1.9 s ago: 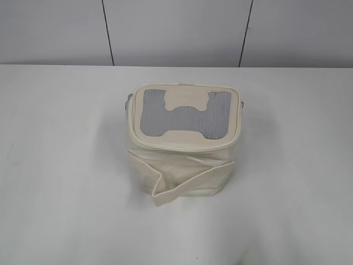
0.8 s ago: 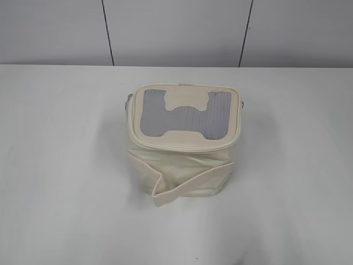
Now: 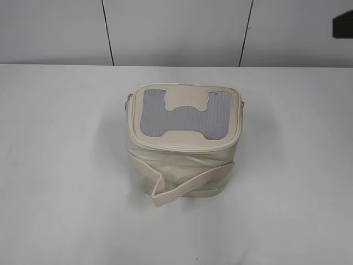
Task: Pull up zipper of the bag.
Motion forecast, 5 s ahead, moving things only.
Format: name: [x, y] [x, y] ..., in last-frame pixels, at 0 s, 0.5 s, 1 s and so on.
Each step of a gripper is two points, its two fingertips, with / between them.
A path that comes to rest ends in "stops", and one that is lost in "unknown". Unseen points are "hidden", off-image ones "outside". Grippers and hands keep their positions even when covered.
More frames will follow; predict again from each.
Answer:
robot's left gripper: outside outside outside outside outside [22, 93]/[33, 90] [43, 87]/[50, 82] [81, 78]/[88, 71] [97, 92]/[105, 99] [111, 95]/[117, 109] [119, 95]/[124, 110]
robot's right gripper: [332, 24]/[348, 24] [247, 10]/[257, 8] [193, 50]/[201, 48] [169, 70]/[177, 68] [157, 76]/[164, 74] [155, 81]/[163, 79] [154, 93]/[161, 89] [159, 94]/[160, 93] stops

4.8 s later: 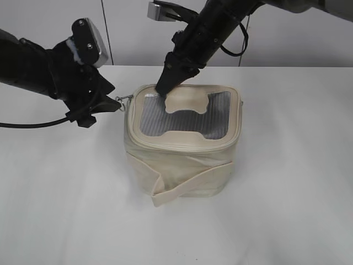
metal zipper pull with ring: [122, 102] [124, 100] [122, 106] [117, 117] [114, 123] [109, 124] [127, 150] [156, 164] [182, 168] [174, 167] [172, 168]
metal zipper pull with ring: [242, 104] [242, 104] hidden hidden hidden [232, 100] [233, 101] [234, 101] [235, 102] [237, 105] [237, 105]
robot's left gripper: [116, 92]/[121, 108] [126, 95]/[130, 109] [128, 113]/[128, 113] [110, 130]/[110, 130] [117, 136]/[117, 136] [96, 139]/[96, 139] [121, 165]/[121, 165] [172, 185]/[172, 185] [186, 184]/[188, 187] [118, 125]/[128, 135] [139, 55]/[148, 58]
robot's right gripper: [157, 94]/[159, 93] [157, 94]/[158, 93] [157, 94]/[158, 93] [149, 97]/[150, 96] [148, 96]/[150, 96] [151, 95]/[152, 95] [154, 93]/[155, 93] [153, 93]/[155, 93] [155, 93]/[157, 93] [187, 57]/[201, 61] [248, 92]/[264, 94]

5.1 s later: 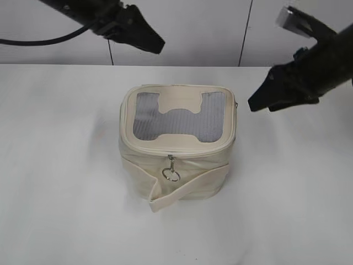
cream fabric bag with mesh lid: [178, 142] [178, 142] [178, 143] [178, 143] [178, 143] [178, 143] [178, 143] [178, 143] [177, 143] [172, 144] [169, 143]
metal zipper pull with ring: [172, 169] [173, 169] [174, 169] [175, 168] [175, 168] [174, 168] [175, 168] [176, 168] [172, 169] [155, 168] [141, 161]
metal zipper pull with ring: [237, 105] [237, 105] [237, 107] hidden hidden hidden hidden [242, 133] [230, 158] [169, 170] [149, 161]
robot's left gripper: [152, 49]/[161, 51] [202, 75]/[209, 83] [208, 91]/[214, 98] [210, 96]/[211, 97] [210, 96]/[211, 97] [210, 96]/[211, 97] [210, 96]/[211, 97] [209, 97]/[210, 98] [210, 97]/[211, 98] [210, 103]/[211, 104] [211, 101]/[212, 102]
robot's right gripper: [252, 103]/[269, 105] [253, 139]/[269, 138] [250, 131]/[266, 130] [249, 126]/[264, 124] [241, 130]/[255, 125] [229, 131]/[241, 125] [229, 125]/[230, 125] [248, 142]/[248, 142] [252, 177]/[252, 177] [155, 191]/[155, 190] [138, 161]/[139, 161]

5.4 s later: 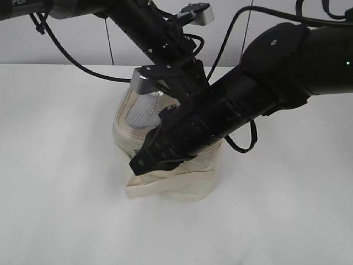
metal zipper pull with ring: [138, 162] [149, 163] [160, 165] stops
metal zipper pull with ring: [143, 160] [157, 162] [170, 165] stops
robot's left gripper: [211, 98]/[212, 99] [191, 73]/[200, 75] [146, 41]/[156, 44] outside outside stops
robot's right gripper: [132, 167]/[134, 166] [203, 174]/[223, 163] [293, 180]/[315, 175] outside outside stops

